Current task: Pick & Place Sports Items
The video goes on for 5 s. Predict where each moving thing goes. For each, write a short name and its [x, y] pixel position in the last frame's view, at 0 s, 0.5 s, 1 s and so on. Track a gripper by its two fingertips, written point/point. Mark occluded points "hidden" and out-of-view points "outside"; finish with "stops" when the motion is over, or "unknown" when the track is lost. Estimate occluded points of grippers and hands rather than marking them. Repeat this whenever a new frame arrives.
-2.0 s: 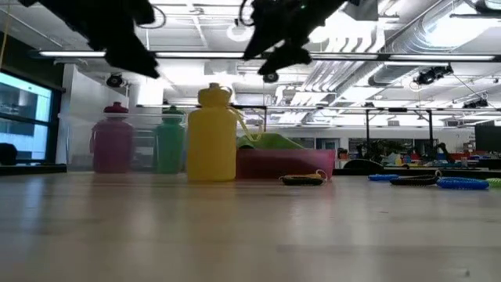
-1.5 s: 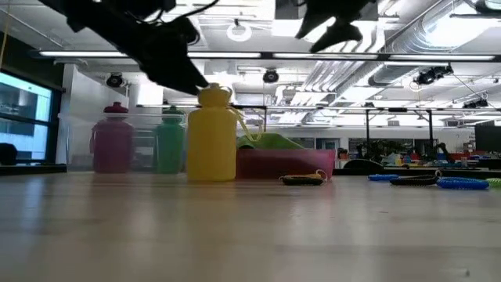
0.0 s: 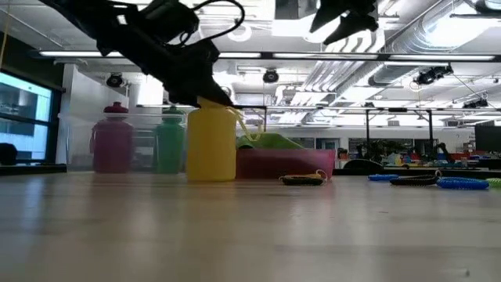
yellow water bottle: [211, 136] [213, 131] [205, 69] [159, 64] [141, 75] [147, 101] [149, 127] [143, 138] [139, 139] stops
left gripper: [201, 107]/[233, 105] [200, 103]/[233, 99] [176, 49]/[209, 36] [135, 43]/[165, 36] [124, 53]/[153, 51] [136, 78]/[162, 78] [141, 102]/[168, 102] [139, 110]/[168, 110] [145, 105]/[173, 102] [153, 86]/[175, 80] [159, 75]/[178, 64]
right gripper: [310, 32]/[323, 45] [310, 32]/[323, 45] [314, 34]/[327, 46] [313, 34]/[327, 46] [312, 34]/[326, 46] [311, 33]/[325, 45] [311, 33]/[325, 45] [311, 33]/[325, 45] [311, 33]/[325, 45] [312, 32]/[324, 45] [325, 23]/[325, 42]

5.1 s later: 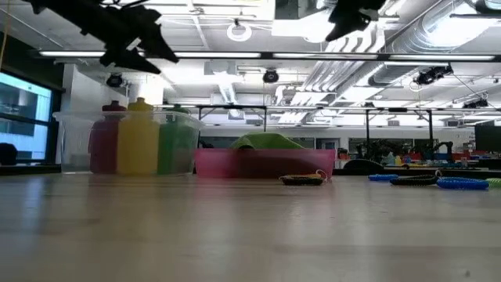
black coil wristband: [302, 181] [302, 181] [302, 181] [302, 181] [302, 181] [302, 181] [301, 181] [297, 181] [307, 180] [284, 132] [266, 106]
left gripper: [160, 73]/[179, 62] [164, 70]/[181, 58] [164, 70]/[181, 58] [164, 71]/[182, 57] [164, 71]/[182, 57] [164, 71]/[182, 57] [164, 71]/[182, 57] [164, 71]/[182, 57] [164, 71]/[182, 57] [164, 72]/[183, 57] [198, 74]/[216, 60]
right gripper: [329, 21]/[326, 41] [330, 49]/[326, 74] [317, 64]/[308, 91] [306, 91]/[296, 121] [303, 148]/[302, 163] [299, 164]/[299, 174] [294, 176]/[291, 182] [292, 180]/[289, 183] [300, 177]/[298, 180] [280, 125]/[279, 128] [264, 99]/[265, 102]

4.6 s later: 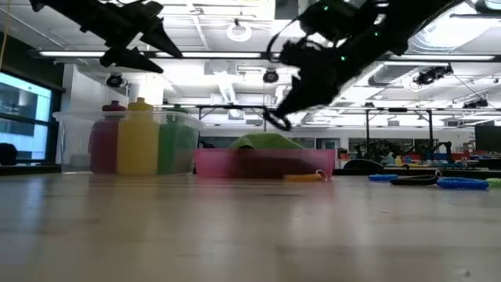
black coil wristband: [277, 120] [263, 102] [260, 99] [255, 94] [251, 88] [251, 87] [250, 87] [248, 86] [233, 89] [177, 83] [83, 60]
left gripper: [164, 72]/[183, 57] [206, 75]/[224, 60] [234, 84]/[253, 69] [241, 95]/[263, 83] [240, 98]/[260, 89] [245, 97]/[258, 89] [249, 95]/[256, 89] [250, 94]/[253, 89] [234, 96]/[237, 91] [176, 90]/[180, 86] [81, 65]/[86, 63]
right gripper: [275, 112]/[274, 115] [262, 96]/[263, 99] [259, 92]/[260, 95] [255, 87]/[257, 90] [252, 81]/[254, 84] [251, 80]/[253, 84] [250, 80]/[253, 83] [247, 78]/[254, 84] [242, 76]/[255, 87] [241, 73]/[254, 86] [240, 72]/[251, 86]

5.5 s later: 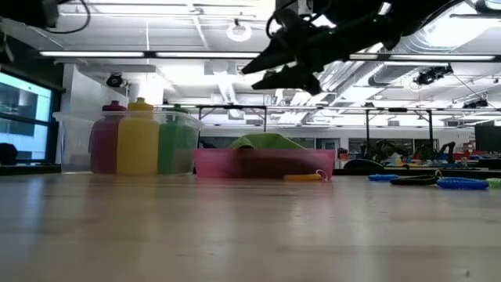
left gripper: [2, 60]/[6, 56] outside outside [28, 67]/[34, 58] [71, 77]/[78, 70] [122, 84]/[129, 77] [163, 67]/[165, 53] [172, 64]/[173, 47] stops
right gripper: [241, 72]/[251, 87] [243, 76]/[258, 91] [258, 64]/[272, 79] [272, 52]/[285, 67] [323, 61]/[332, 83] [374, 80]/[383, 103] [395, 116]/[417, 117] [407, 142]/[432, 137] [417, 161]/[441, 157] [432, 180]/[456, 179] [430, 183]/[451, 181]

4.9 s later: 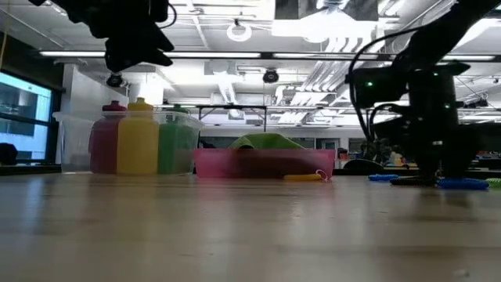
black coil wristband: [414, 180] [409, 180] [369, 159] [324, 126] [287, 93] [257, 67] [257, 66] [252, 61] [247, 56] [247, 56] [240, 57]
left gripper: [173, 64]/[175, 49] [173, 64]/[175, 49] [174, 66]/[176, 51] [188, 65]/[190, 54] [211, 63]/[214, 56] [231, 61]/[234, 57] [240, 57]/[244, 53] [249, 60]/[252, 55] [257, 63]/[261, 57] [257, 63]/[260, 59] [251, 65]/[254, 61]
right gripper: [428, 183]/[452, 182] [435, 181]/[445, 181] [392, 154]/[396, 154] [339, 117]/[342, 118] [295, 83]/[299, 85] [261, 56]/[264, 58] [260, 55]/[263, 58] [255, 49]/[258, 52] [250, 43]/[254, 47] [250, 43]/[254, 47] [247, 37]/[257, 53]

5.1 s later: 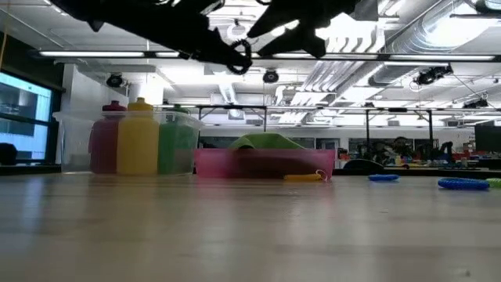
black coil wristband: [239, 57] [200, 63] [95, 51] [6, 50] hidden hidden hidden hidden hidden hidden hidden
left gripper: [250, 66]/[252, 62] [210, 74]/[212, 70] [100, 56]/[105, 52] [12, 53]/[17, 49] outside outside outside [58, 96]/[67, 74] [127, 88]/[133, 64] [137, 90]/[145, 70] [139, 91]/[148, 72]
right gripper: [247, 36]/[258, 54] [243, 31]/[254, 52] [242, 34]/[256, 54] [242, 36]/[258, 56] [241, 36]/[259, 56] [258, 48]/[274, 65] [324, 81]/[336, 92] [379, 114]/[389, 112] [420, 154]/[450, 148] [426, 175]/[466, 177] [428, 186]/[458, 186]

